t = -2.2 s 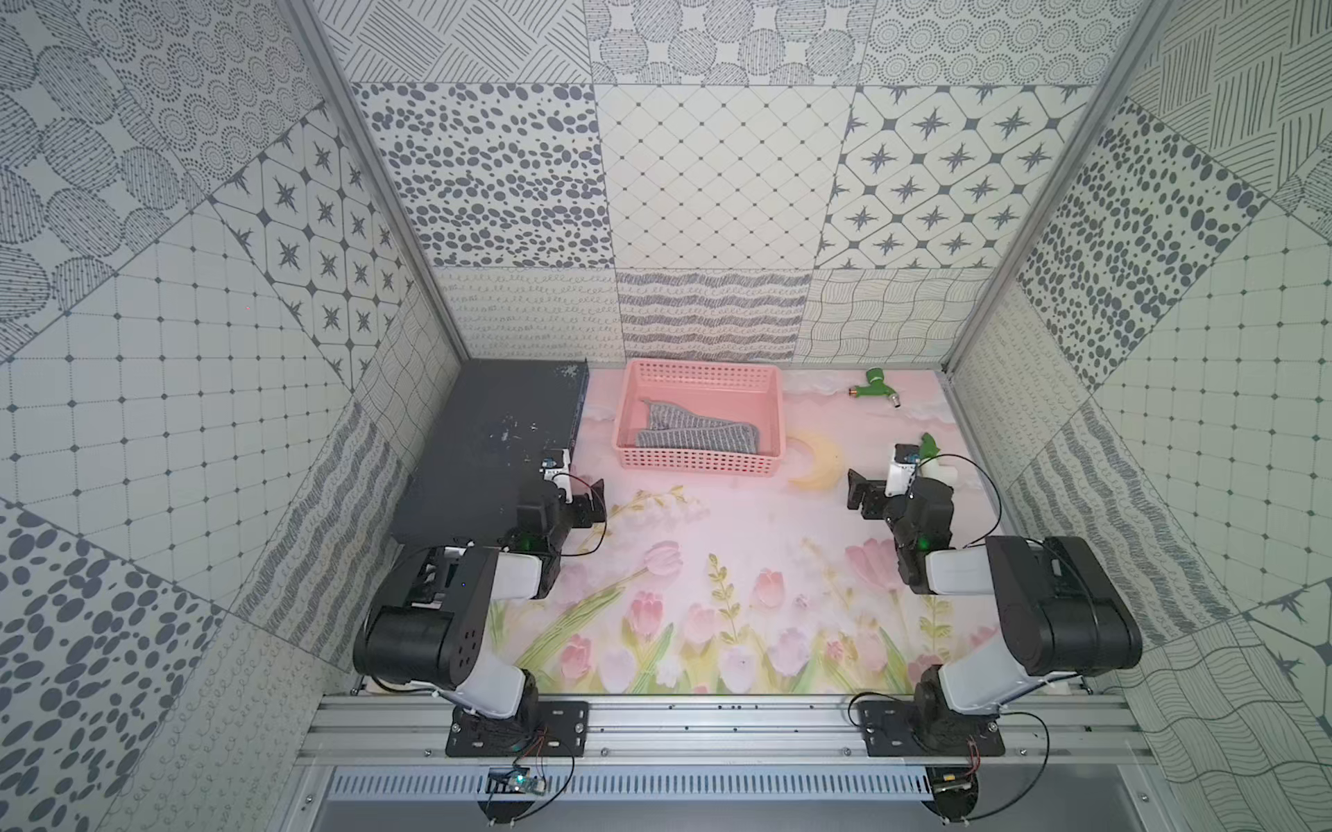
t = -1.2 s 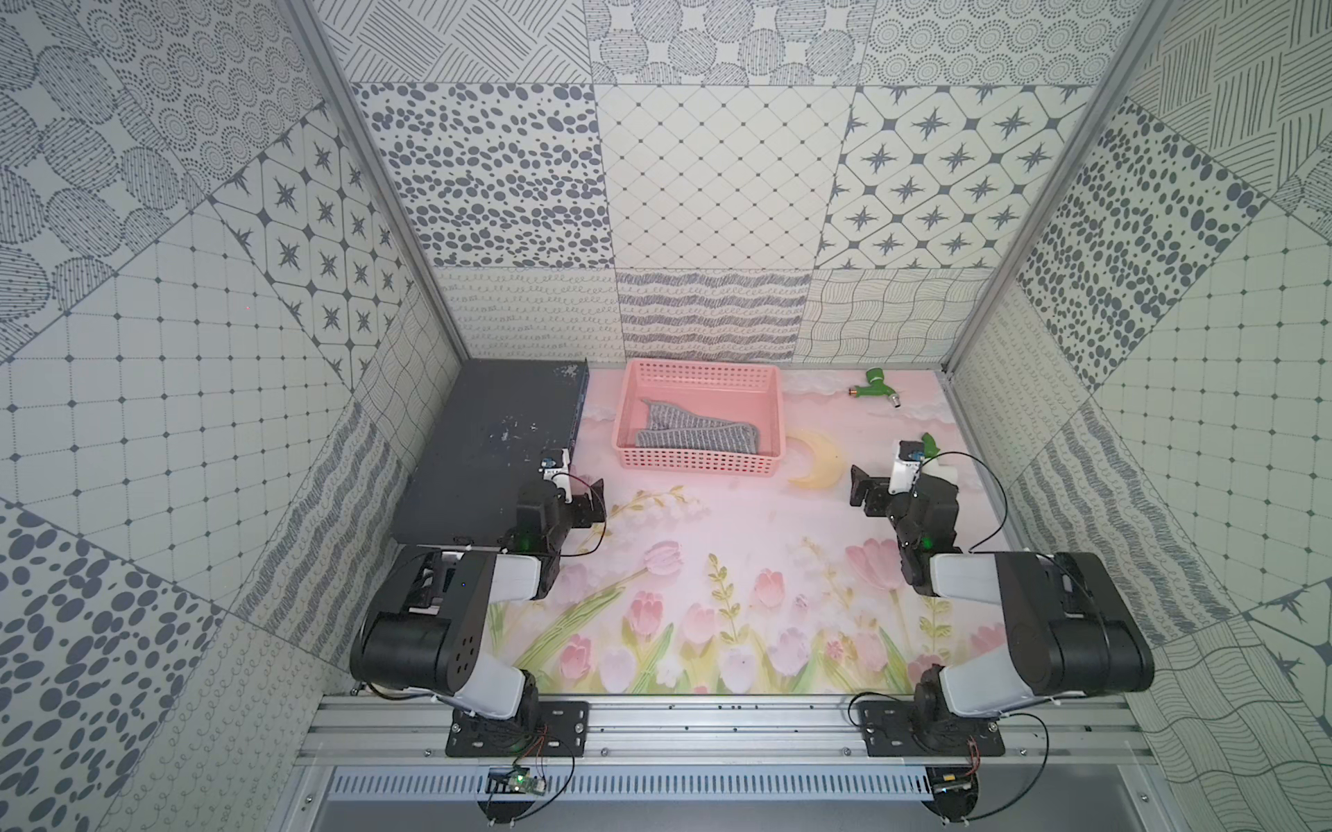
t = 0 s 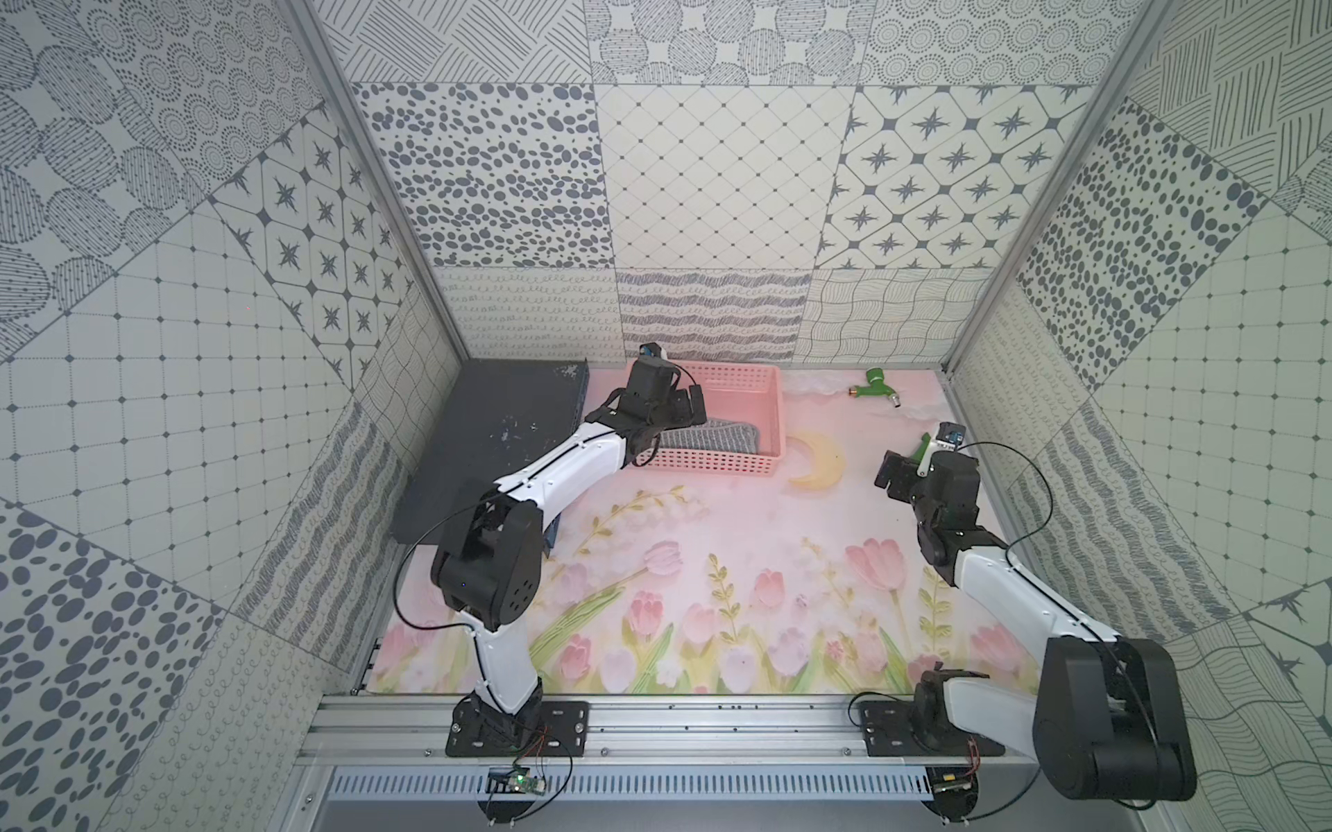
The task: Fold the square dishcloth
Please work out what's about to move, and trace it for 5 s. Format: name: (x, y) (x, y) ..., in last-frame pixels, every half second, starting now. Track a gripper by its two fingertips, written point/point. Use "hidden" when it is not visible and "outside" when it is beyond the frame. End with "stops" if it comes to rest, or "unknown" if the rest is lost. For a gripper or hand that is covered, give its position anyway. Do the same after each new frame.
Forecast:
grey striped dishcloth: (693, 431) (693, 431) (692, 431) (679, 427) (652, 419) (644, 408) (626, 417) (607, 434) (655, 500) (704, 552) (729, 568)
robot's left gripper: (656, 406)/(702, 399) (663, 416)/(707, 410) (646, 436)/(688, 432) (644, 436)/(649, 435) (612, 422)/(615, 421) (620, 391)/(622, 390) (618, 376)/(621, 375) (596, 416)/(599, 415) (640, 478)/(642, 477) (698, 530)/(700, 530) (753, 536)/(755, 536)
robot's right gripper: (887, 453)/(937, 468) (878, 453)/(927, 466) (807, 439)/(854, 444) (784, 448)/(829, 453) (782, 451)/(827, 456) (773, 465)/(818, 468) (710, 488)/(754, 481) (678, 509)/(719, 503) (688, 480)/(729, 479) (713, 474)/(755, 476) (774, 485)/(822, 492)

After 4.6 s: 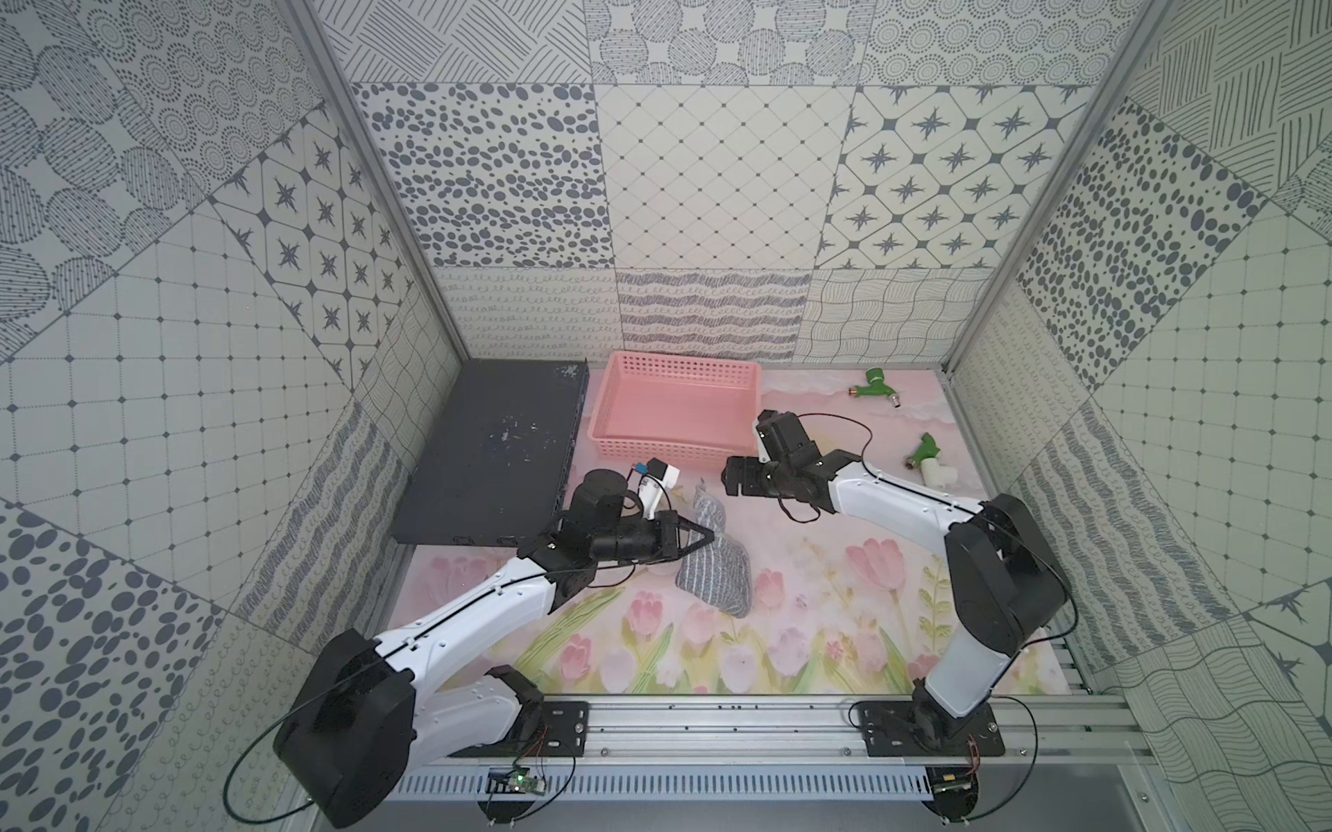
grey striped dishcloth: (714, 562) (733, 569) (726, 583) (715, 584) (700, 582) (688, 582) (714, 546) (750, 532) stops
robot's left gripper: (711, 536)/(712, 536) (747, 537)/(749, 537) (683, 564)/(708, 566) (641, 555)/(685, 554) (644, 566)/(651, 565) (627, 583)/(632, 582) (644, 568)/(649, 567) (704, 578)/(712, 580) (712, 547)/(747, 555) (684, 513)/(724, 512) (708, 533)/(737, 531)
robot's right gripper: (723, 476)/(766, 479) (779, 489)/(828, 497) (760, 539)/(800, 541) (747, 561)/(777, 562) (748, 572)/(777, 572) (727, 558)/(750, 558) (776, 529)/(777, 529) (825, 523)/(826, 523) (821, 525)/(847, 531) (789, 515)/(816, 522) (780, 526)/(806, 533)

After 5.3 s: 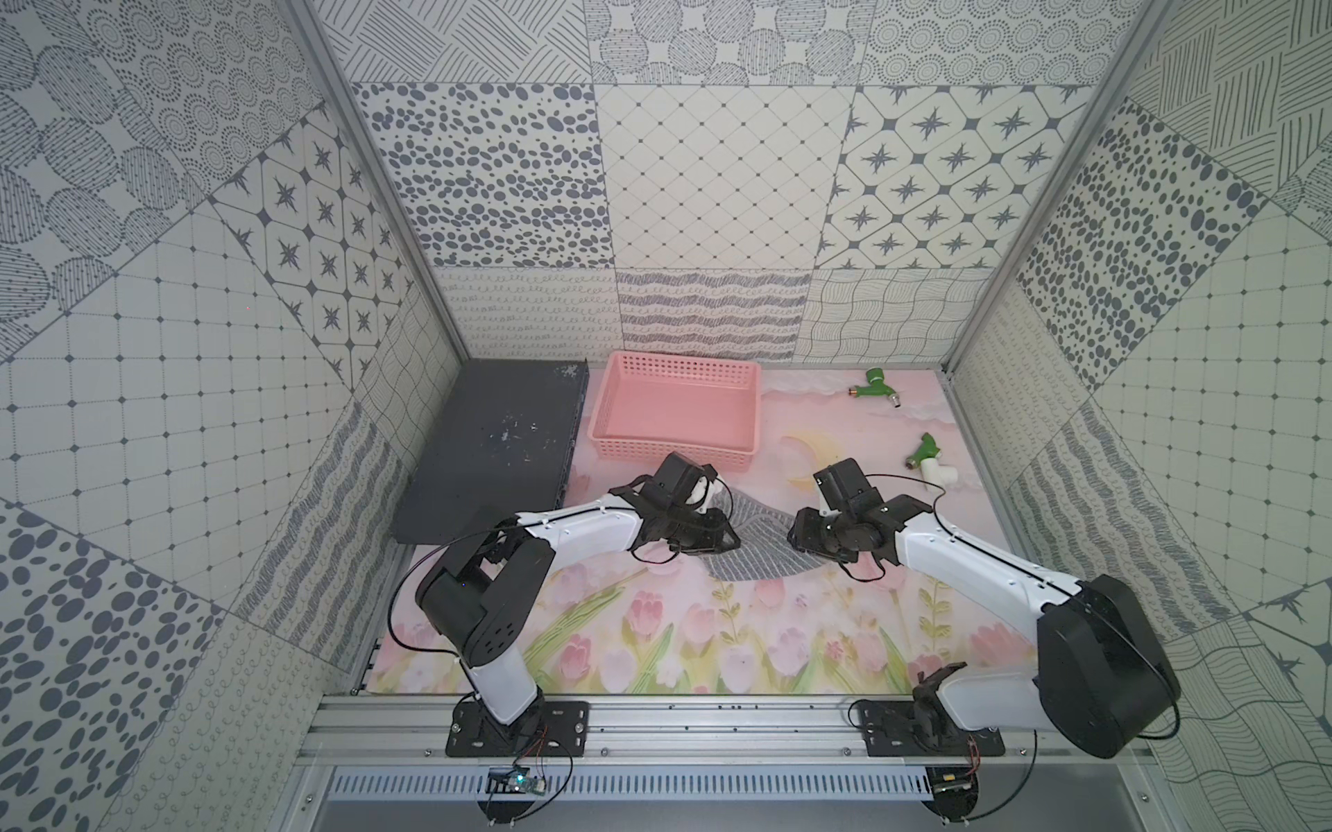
grey striped dishcloth: (760, 541) (763, 549) (760, 563) (753, 563) (749, 557) (744, 558) (740, 561) (749, 568) (773, 566) stops
robot's left gripper: (727, 547)/(740, 545) (747, 601)/(755, 602) (739, 636)/(764, 640) (737, 619)/(758, 622) (727, 596)/(748, 600) (705, 576)/(739, 584) (672, 572)/(716, 578) (659, 569)/(698, 572) (678, 577)/(710, 581) (690, 570)/(716, 574) (700, 570)/(707, 571)
robot's right gripper: (787, 538)/(811, 545) (804, 565)/(827, 573) (776, 539)/(800, 542) (745, 542)/(770, 543) (743, 553)/(769, 554) (746, 563)/(768, 563) (763, 574)/(764, 574) (803, 569)/(804, 569) (804, 552)/(815, 554) (756, 486)/(773, 486) (743, 490)/(765, 488)

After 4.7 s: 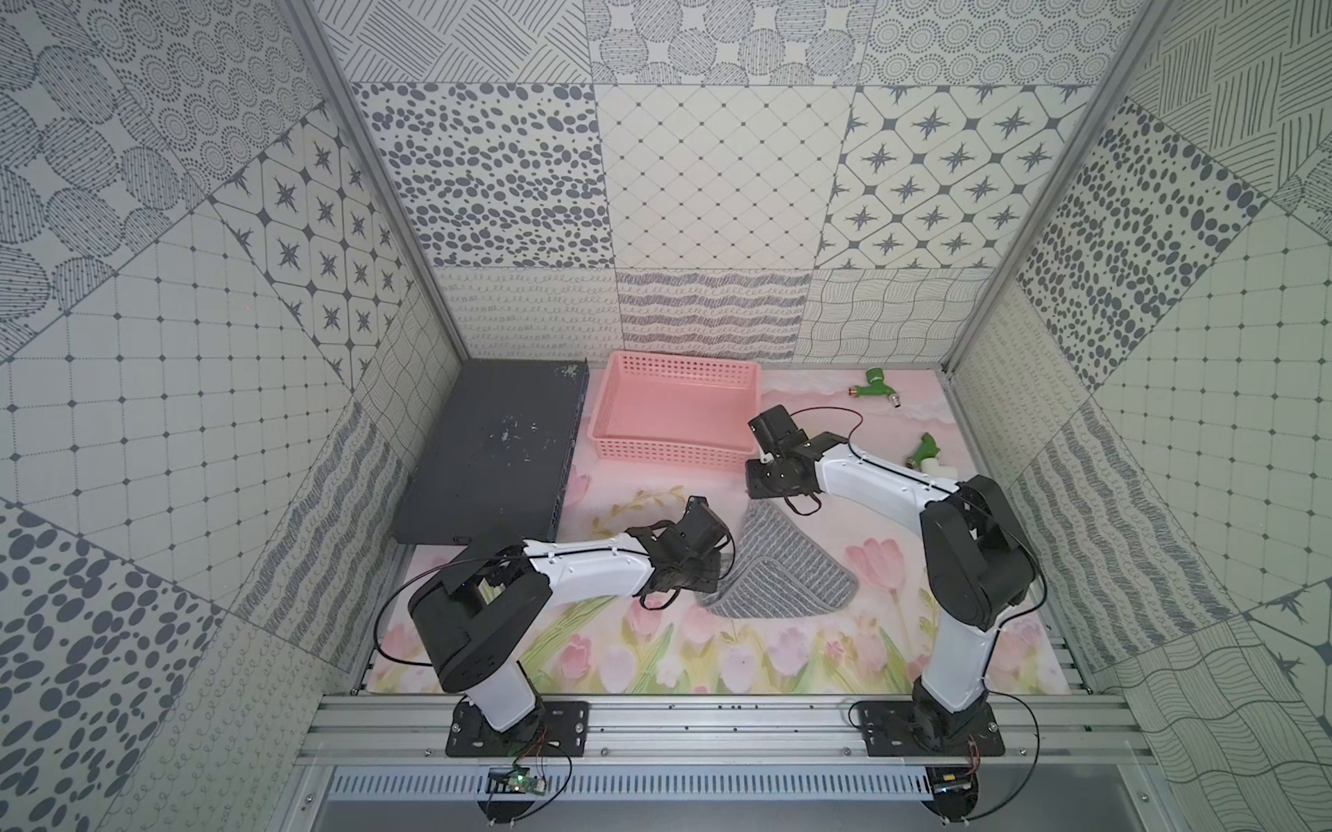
grey striped dishcloth: (778, 568) (777, 568) (774, 563) (766, 533) (762, 505) (771, 525) (780, 586) (779, 582) (772, 555) (766, 537) (766, 542)
robot's left gripper: (695, 569)/(715, 572) (702, 569)/(703, 569) (691, 557)/(692, 557) (686, 522)/(687, 522) (691, 477)/(692, 478) (692, 486)/(694, 486) (698, 555)/(699, 556) (705, 546)/(706, 546) (720, 483)/(721, 483) (711, 492)/(711, 492) (701, 508)/(702, 509)
robot's right gripper: (750, 484)/(770, 483) (742, 495)/(763, 493) (764, 492)/(767, 492) (796, 464)/(798, 464) (839, 429)/(840, 429) (858, 464)/(860, 464) (875, 539)/(877, 540) (848, 505)/(850, 505) (813, 461)/(815, 462) stops

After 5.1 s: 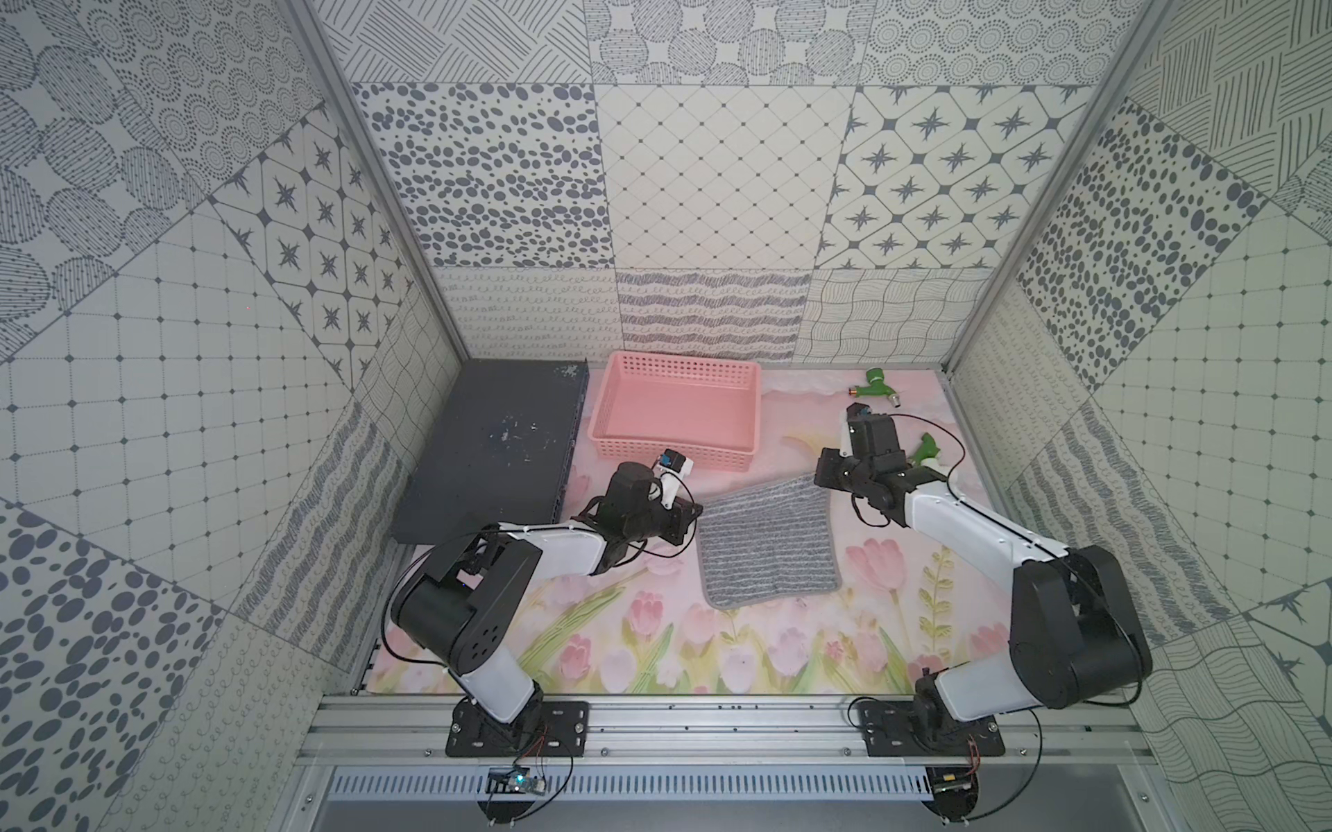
grey striped dishcloth: (766, 543) (768, 553) (768, 564) stops
robot's left gripper: (701, 510)/(701, 511) (704, 529)/(705, 529) (709, 565)/(710, 566) (711, 577)/(712, 578) (703, 576)/(717, 586) (708, 575)/(725, 588) (708, 573)/(724, 586) (722, 531)/(742, 539) (727, 548)/(745, 551) (722, 561)/(739, 563) (718, 577)/(733, 579)
robot's right gripper: (822, 463)/(824, 463) (828, 484)/(830, 484) (830, 513)/(832, 513) (829, 516)/(830, 517) (827, 519)/(834, 522) (828, 520)/(838, 524) (830, 528)/(845, 535) (833, 510)/(845, 514) (791, 519)/(803, 521) (799, 539)/(812, 541) (806, 548)/(820, 550)

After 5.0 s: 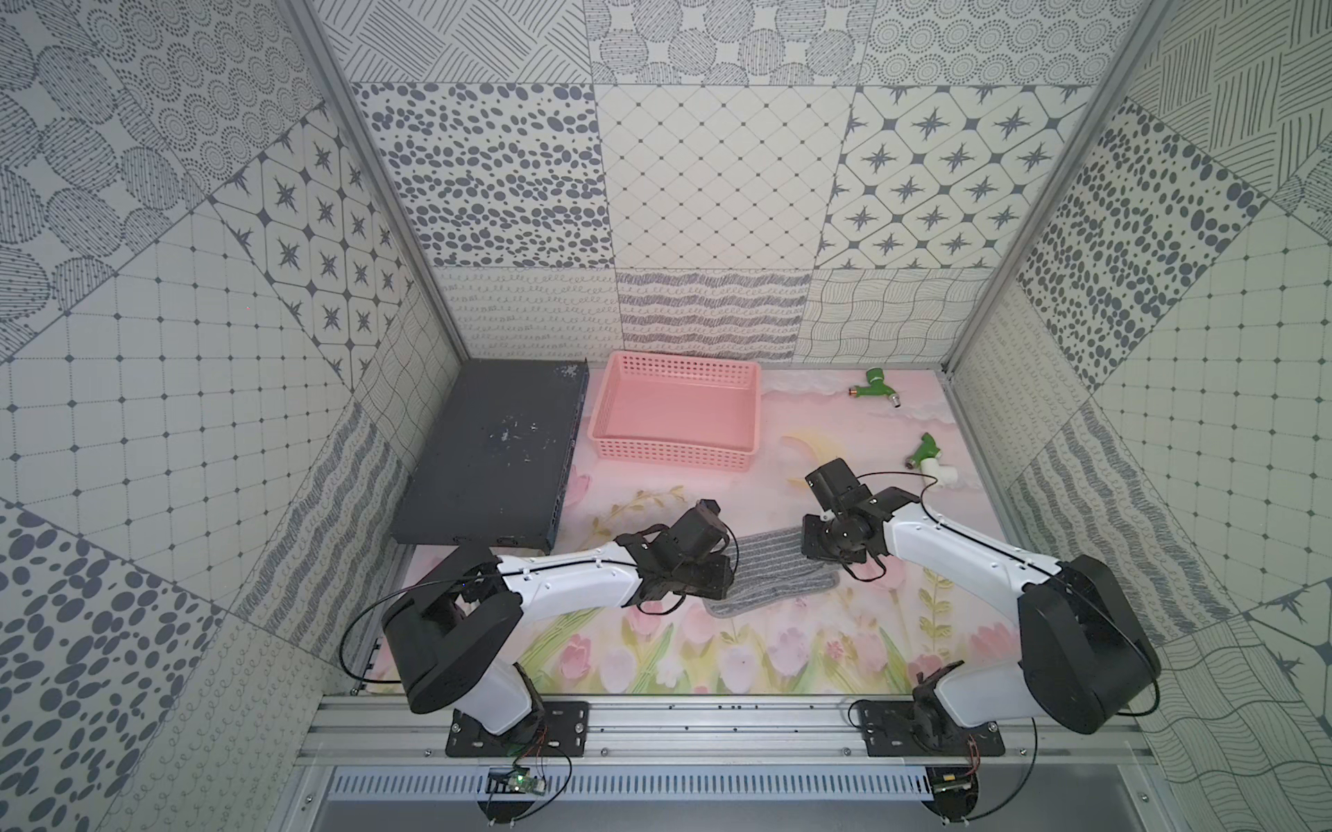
robot's left gripper: (718, 577)/(733, 579) (708, 595)/(723, 597) (706, 599)/(720, 601) (723, 585)/(735, 587) (735, 600)/(745, 601) (721, 603)/(732, 603) (718, 592)/(731, 592) (726, 559)/(736, 558) (705, 563)/(714, 562) (694, 554)/(717, 550) (681, 567)/(709, 560)
robot's right gripper: (806, 548)/(820, 550) (814, 567)/(828, 569) (823, 572)/(838, 575) (815, 556)/(828, 559) (779, 572)/(786, 573) (785, 580)/(793, 582) (792, 555)/(801, 558) (796, 529)/(806, 532) (807, 532)/(816, 536) (804, 527)/(817, 532) (814, 527)/(828, 532)

